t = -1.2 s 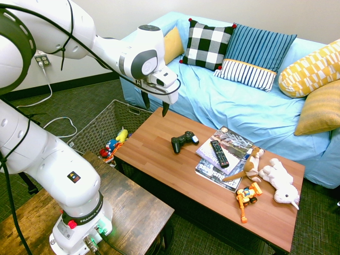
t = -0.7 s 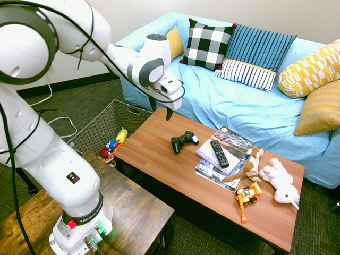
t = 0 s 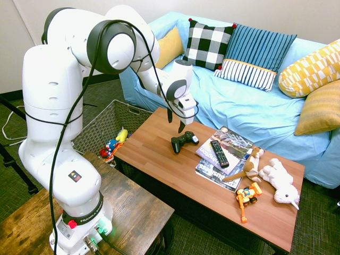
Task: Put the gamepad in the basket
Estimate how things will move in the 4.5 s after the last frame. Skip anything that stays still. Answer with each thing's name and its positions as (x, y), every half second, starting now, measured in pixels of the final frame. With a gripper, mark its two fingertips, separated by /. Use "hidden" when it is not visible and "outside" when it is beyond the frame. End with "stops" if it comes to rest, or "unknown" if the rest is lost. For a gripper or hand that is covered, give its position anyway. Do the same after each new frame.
black gamepad: (184, 140) (184, 140) (184, 140) (184, 140) (184, 140) (182, 135) (161, 118) (131, 108) (122, 109) (113, 120)
gripper: (179, 130)/(171, 121) (181, 136)/(173, 126) (185, 141)/(179, 131) (187, 143)/(181, 134) (187, 143)/(181, 134) (184, 140)/(180, 134) (161, 118)/(155, 113) (130, 109)/(124, 105) (122, 111)/(117, 108) (112, 123)/(106, 121)

